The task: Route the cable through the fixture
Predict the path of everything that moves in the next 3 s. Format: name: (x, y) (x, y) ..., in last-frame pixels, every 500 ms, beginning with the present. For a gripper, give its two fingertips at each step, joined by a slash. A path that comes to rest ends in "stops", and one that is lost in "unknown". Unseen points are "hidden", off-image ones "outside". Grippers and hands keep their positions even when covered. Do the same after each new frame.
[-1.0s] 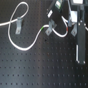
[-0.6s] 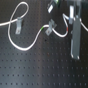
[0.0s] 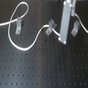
robot gripper: (73, 16)/(74, 15) (72, 17)/(73, 15) (74, 16)/(75, 14) (76, 16)/(77, 14) (75, 17)/(76, 15) (74, 18)/(75, 16) (74, 18)/(75, 17)

